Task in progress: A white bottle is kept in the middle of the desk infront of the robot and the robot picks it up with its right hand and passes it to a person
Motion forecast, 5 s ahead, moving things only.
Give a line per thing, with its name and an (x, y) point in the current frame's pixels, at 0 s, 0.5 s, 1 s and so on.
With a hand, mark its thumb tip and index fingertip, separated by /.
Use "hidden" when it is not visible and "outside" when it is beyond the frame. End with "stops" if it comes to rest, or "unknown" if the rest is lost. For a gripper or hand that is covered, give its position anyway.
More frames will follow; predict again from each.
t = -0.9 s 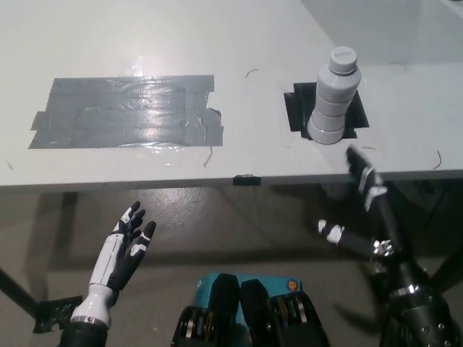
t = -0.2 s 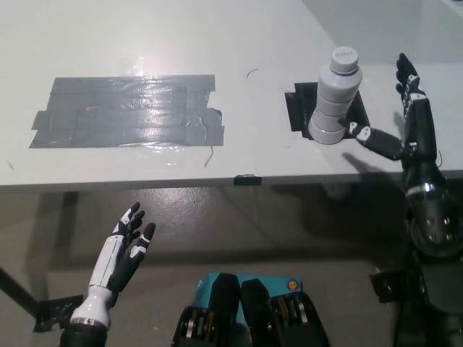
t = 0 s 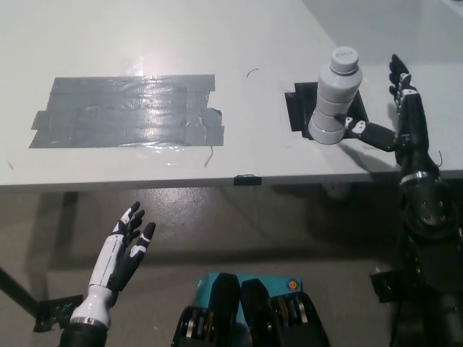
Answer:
white plastic bottle: (335, 97) (335, 97) (331, 95) (352, 77) (303, 38) (267, 65) (261, 72) (256, 60) hidden hidden hidden
left robot hand: (153, 223)/(138, 202) (151, 221)/(138, 202) (149, 219)/(137, 200) (150, 209)/(139, 189) (150, 207)/(138, 187) (150, 211)/(140, 191) (156, 219)/(141, 197) (162, 229)/(143, 204) (163, 234)/(143, 207) stops
right robot hand: (336, 117)/(394, 55) (309, 127)/(360, 72) (307, 121)/(341, 81) (330, 96)/(363, 79) (281, 50)/(317, 31) (250, 82)/(280, 59) (246, 90)/(274, 66) (241, 82)/(271, 52) (243, 78)/(270, 21) (265, 117)/(298, 46) (313, 170)/(351, 100)
human hand: outside outside outside outside outside (264, 22)/(240, 40) (264, 25)/(241, 37) (261, 18)/(237, 25) outside outside outside

